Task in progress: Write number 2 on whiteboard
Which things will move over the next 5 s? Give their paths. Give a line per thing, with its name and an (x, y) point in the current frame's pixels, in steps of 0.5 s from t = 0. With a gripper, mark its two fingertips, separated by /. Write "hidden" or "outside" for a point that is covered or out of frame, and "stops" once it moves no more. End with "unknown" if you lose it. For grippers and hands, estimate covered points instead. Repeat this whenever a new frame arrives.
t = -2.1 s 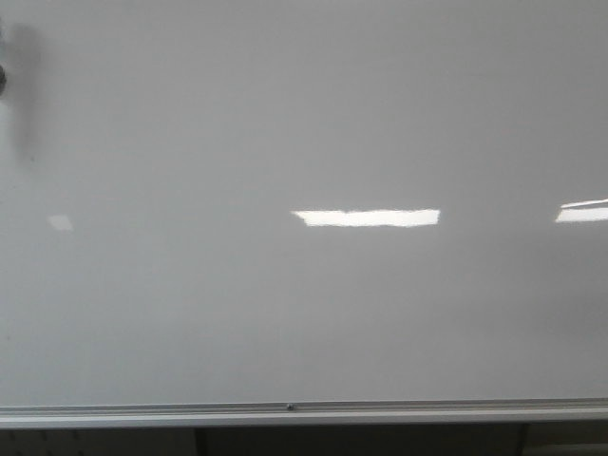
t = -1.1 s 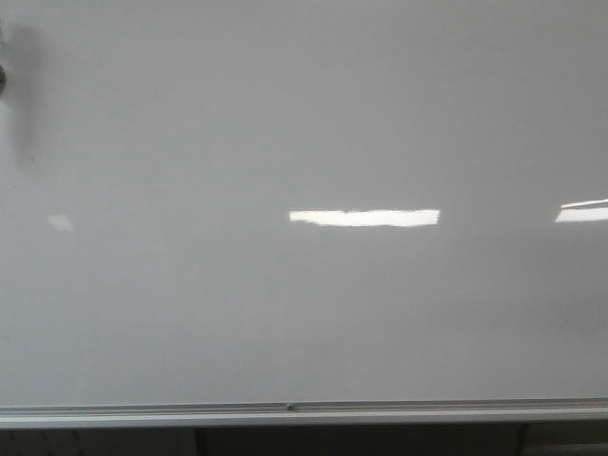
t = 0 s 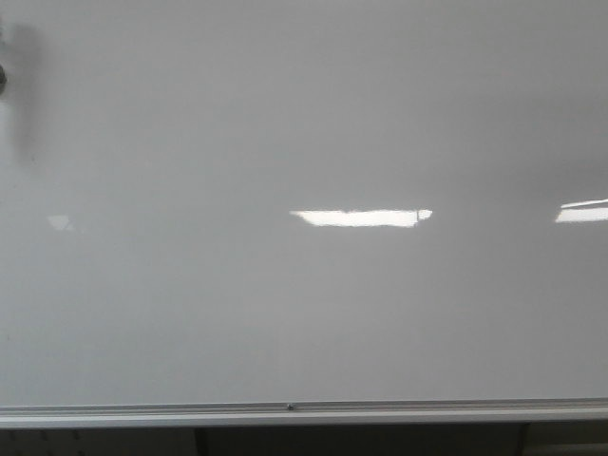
black marker with taped magnet: (1, 76) (1, 76) (1, 76) (1, 76) (1, 76) (1, 76) hidden (1, 76) (1, 42) (69, 34) (170, 49)
left gripper: outside outside outside outside outside outside (11, 114)/(26, 58) (2, 111)/(26, 58) outside (101, 97)/(95, 72) (145, 113)/(138, 87)
right gripper: outside outside outside outside outside outside outside outside outside (597, 76)/(606, 87) (506, 44)/(489, 37)

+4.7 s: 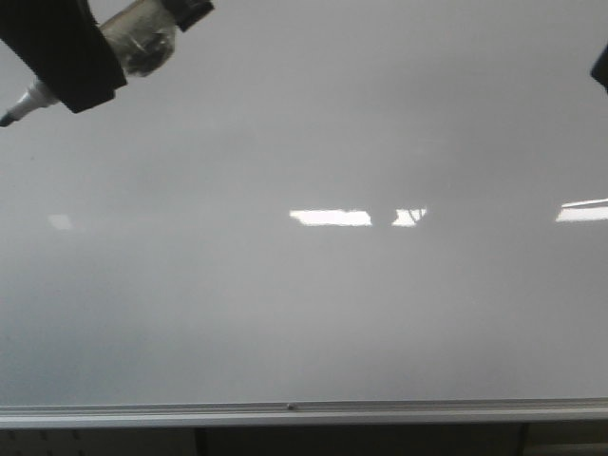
black marker with taped magnet: (116, 46) (208, 52) (216, 50) (220, 48) (323, 42) (502, 18) (581, 4) (552, 21) (524, 48) (509, 75) (521, 96)
left gripper: (101, 97)/(95, 72) (177, 125)/(168, 97) (188, 124)/(178, 95) (193, 121)/(183, 92) (77, 39)/(68, 27) outside outside outside outside outside outside
right gripper: (597, 76)/(606, 87) (443, 21)/(406, 1) (321, 36)/(306, 20) (314, 27)/(304, 17) (407, 23)/(391, 13) outside (593, 15)/(604, 28) (570, 28)/(583, 43) (530, 50)/(546, 69) (508, 72)/(525, 94) (526, 92)/(542, 120)

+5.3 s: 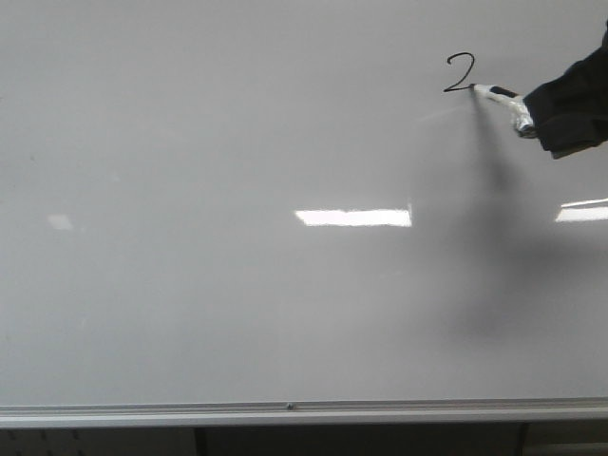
black marker with taped magnet: (523, 109) (521, 63) (502, 52) (484, 42) (463, 49) (376, 56) (101, 42) (0, 14) (2, 34) (14, 58) (26, 74)
left gripper: outside outside outside (456, 123)/(418, 100) (424, 114)/(392, 95) (331, 99)/(306, 86) (119, 80)/(95, 72) outside (10, 57)/(5, 62) (42, 79)/(27, 89) (51, 108)/(38, 106)
right gripper: (530, 108)/(547, 137) (545, 84)/(560, 97) (562, 73)/(565, 77) (578, 61)/(569, 57) (595, 58)/(584, 47) (606, 57)/(599, 43) outside outside outside outside outside

